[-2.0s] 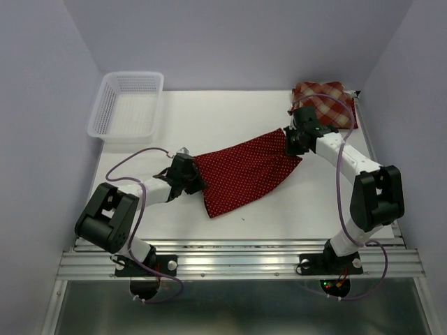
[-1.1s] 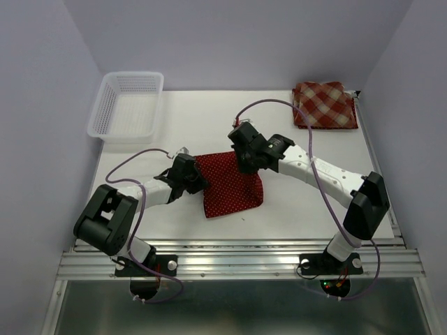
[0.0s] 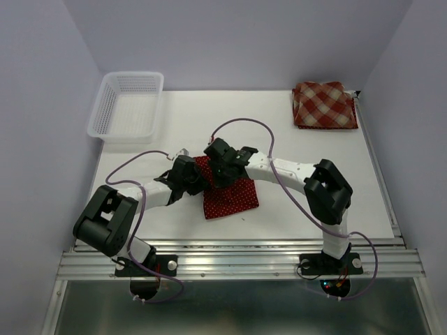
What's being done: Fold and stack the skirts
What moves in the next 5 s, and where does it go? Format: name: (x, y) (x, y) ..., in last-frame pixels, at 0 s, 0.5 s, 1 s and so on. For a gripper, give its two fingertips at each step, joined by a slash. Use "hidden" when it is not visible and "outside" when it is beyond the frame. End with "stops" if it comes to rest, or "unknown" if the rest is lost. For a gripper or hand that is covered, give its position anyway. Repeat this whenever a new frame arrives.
robot's left gripper: (208, 185)/(209, 184) (202, 182)/(206, 179) (187, 184)/(204, 172) (204, 162)/(225, 157) (213, 172)/(215, 172) (210, 162)/(210, 162) (197, 172)/(204, 171) (189, 159)/(211, 154) (167, 185)/(188, 173) (167, 207)/(184, 192) (168, 209)/(185, 194)
robot's right gripper: (215, 187)/(216, 186) (209, 188)/(219, 185) (215, 178)/(237, 172) (228, 199)/(247, 188) (232, 192)/(253, 182) (230, 196)/(250, 186) (229, 201)/(249, 191) (221, 193)/(241, 184) (220, 167)/(238, 158) (198, 163)/(212, 151) (208, 163)/(224, 156)

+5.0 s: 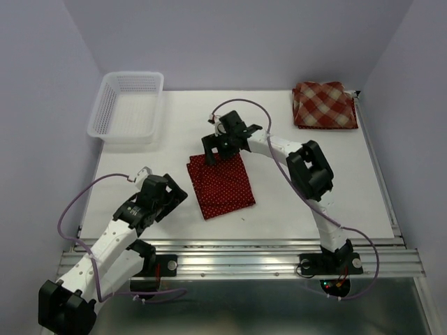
red polka-dot skirt: (221, 185) (249, 181) (254, 188) (254, 188) (253, 187) (253, 177) (261, 145) (282, 115) (289, 98) (298, 87) (313, 96)
robot's left gripper: (168, 209)/(185, 194) (171, 207)/(188, 192) (173, 204)/(191, 191) (173, 204)/(191, 190) (173, 203)/(191, 190) (171, 202)/(189, 188) (168, 193)/(187, 180) (168, 188)/(187, 176) (167, 184)/(186, 172) (167, 181)/(186, 169) (169, 180)/(188, 168)
robot's right gripper: (208, 163)/(224, 156) (258, 171)/(277, 178) (271, 171)/(290, 178) (270, 184)/(292, 184) (265, 188)/(283, 186) (273, 176)/(274, 176) (276, 133)/(278, 133) (294, 101)/(296, 101) (297, 82)/(299, 82) (308, 74)/(309, 73) (325, 78)/(326, 78)

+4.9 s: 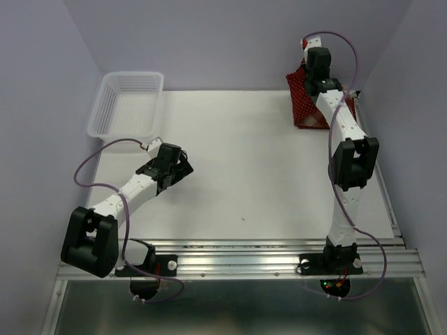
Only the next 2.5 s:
red polka-dot skirt: (312, 95) (318, 100) (321, 102) stops
robot's left gripper: (168, 181)/(187, 169) (171, 180)/(190, 168) (173, 177)/(192, 166) (173, 170)/(192, 158) (157, 171)/(176, 157) unknown
robot's right gripper: (322, 77)/(324, 76) (334, 91)/(335, 91) (330, 100)/(344, 99) (335, 81)/(359, 84) (329, 140)/(352, 151) unknown

